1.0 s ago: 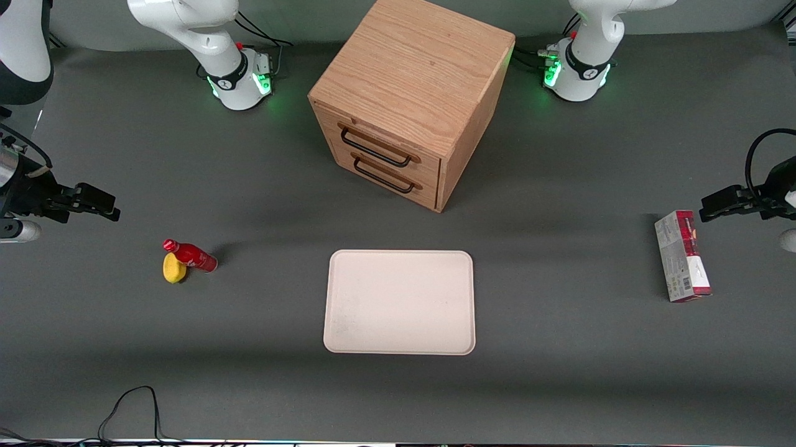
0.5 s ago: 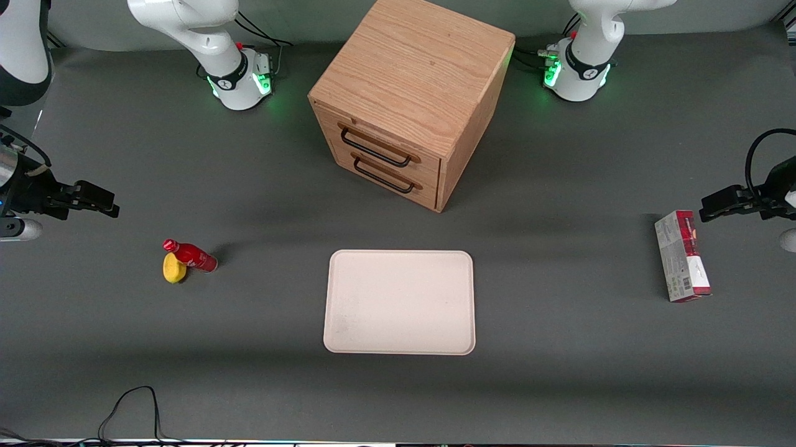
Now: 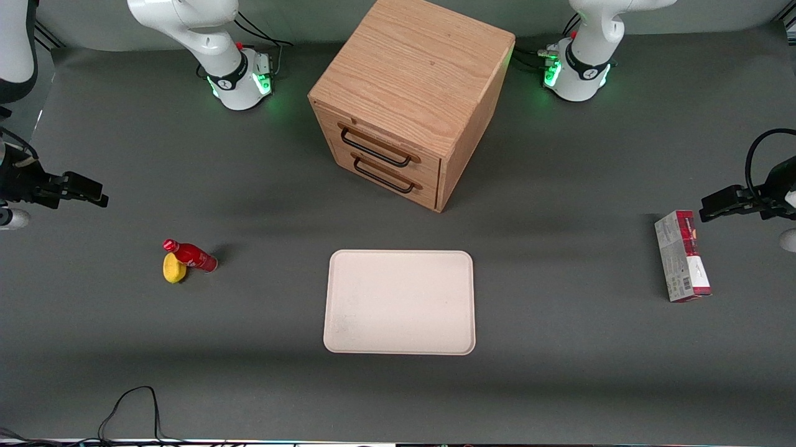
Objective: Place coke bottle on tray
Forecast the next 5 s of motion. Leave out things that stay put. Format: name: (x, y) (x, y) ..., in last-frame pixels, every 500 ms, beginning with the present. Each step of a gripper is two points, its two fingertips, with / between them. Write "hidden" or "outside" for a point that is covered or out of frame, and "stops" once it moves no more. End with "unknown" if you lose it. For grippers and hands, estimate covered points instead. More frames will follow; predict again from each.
red coke bottle: (192, 256) (192, 256) (192, 256) (192, 256) (192, 256) (192, 256) (191, 257) (143, 237) (110, 214) (187, 237) (307, 241)
gripper: (61, 204)/(106, 202) (87, 214)/(129, 212) (123, 229)/(161, 227) (144, 243)/(180, 241) (154, 247)/(188, 246) (169, 250)/(188, 249) (172, 251)/(183, 250) (115, 232)/(129, 231) (57, 194)/(74, 191) (160, 237)/(177, 231) (290, 228)/(305, 219)

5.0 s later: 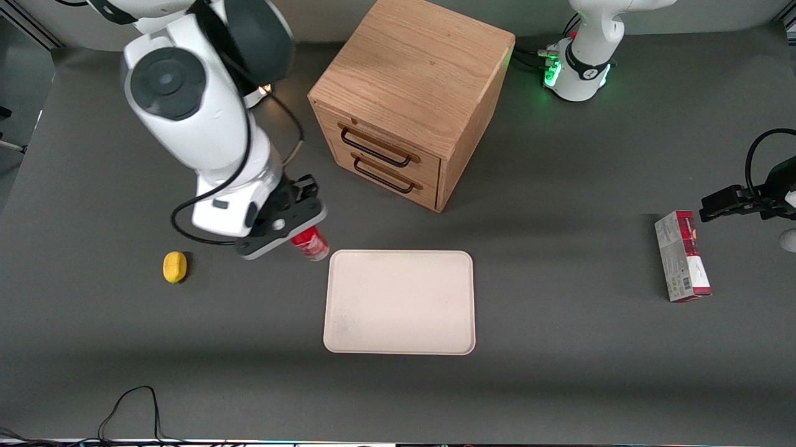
red coke bottle: (306, 238) (320, 275) (337, 309) (340, 317) stops
gripper: (286, 229)/(301, 220) (303, 270)/(317, 262) (323, 310)/(336, 303) (322, 315)/(342, 304) (305, 317)/(343, 297) (234, 257)/(282, 236) (131, 221)/(180, 212) (76, 214)/(122, 213) (74, 214)/(119, 213) (72, 214)/(117, 214) (66, 213)/(113, 213)

